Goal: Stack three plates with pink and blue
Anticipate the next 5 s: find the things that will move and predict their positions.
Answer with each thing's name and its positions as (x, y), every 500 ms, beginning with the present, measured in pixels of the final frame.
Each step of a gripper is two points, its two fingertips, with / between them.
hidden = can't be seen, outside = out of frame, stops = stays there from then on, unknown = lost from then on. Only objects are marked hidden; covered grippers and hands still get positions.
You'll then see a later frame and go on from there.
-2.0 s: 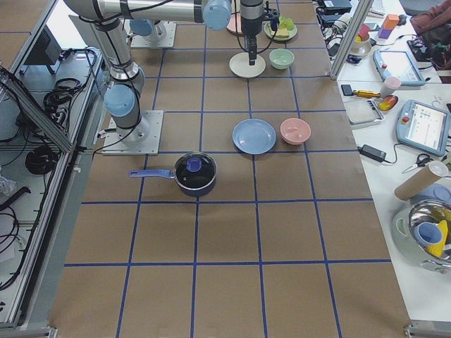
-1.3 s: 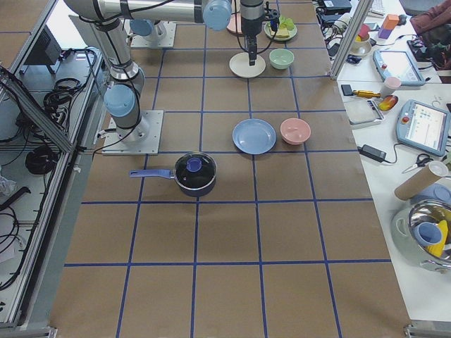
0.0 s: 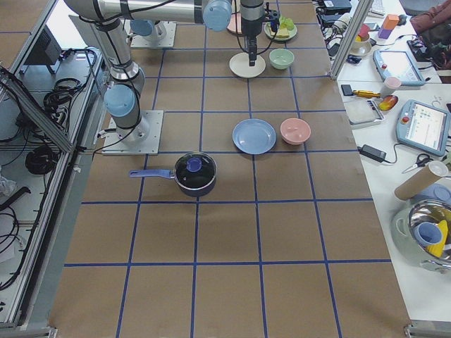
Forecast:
pink plate: (240, 25) (240, 25) (240, 25) (240, 25) (240, 25) (240, 25) (240, 25) (242, 32) (244, 43) (246, 53) (247, 58)
left gripper: outside outside outside outside (236, 37)/(236, 33) (237, 36)/(237, 33) (238, 36)/(238, 33) (240, 41)/(240, 39) (242, 52)/(242, 49) (243, 62)/(243, 60) (246, 53)/(246, 50)
right gripper: (252, 66)/(252, 63) (253, 66)/(253, 63) (253, 66)/(253, 63) (253, 66)/(253, 63) (253, 69)/(253, 66) (259, 97)/(259, 93) (265, 125)/(265, 120) (265, 142)/(265, 136) (261, 151)/(261, 143) (257, 160)/(257, 151) (257, 157)/(257, 149)

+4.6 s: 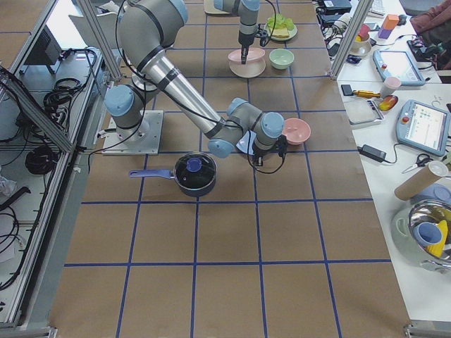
blue plate: (254, 136) (254, 133) (254, 130) (254, 122) (256, 95) (255, 79) (252, 71) (248, 63) stops
left gripper: (244, 64)/(244, 62) (247, 50)/(247, 47) (249, 35)/(249, 32) (252, 24)/(252, 20) outside outside outside outside outside outside outside
right gripper: (256, 162)/(256, 152) (257, 156)/(257, 149) (258, 150)/(258, 145) (258, 139)/(258, 136) (258, 112)/(258, 109) (256, 91)/(256, 88) (253, 75)/(253, 73) (250, 60)/(250, 57) (255, 61)/(255, 57) (264, 66)/(263, 62) (272, 72)/(272, 67)

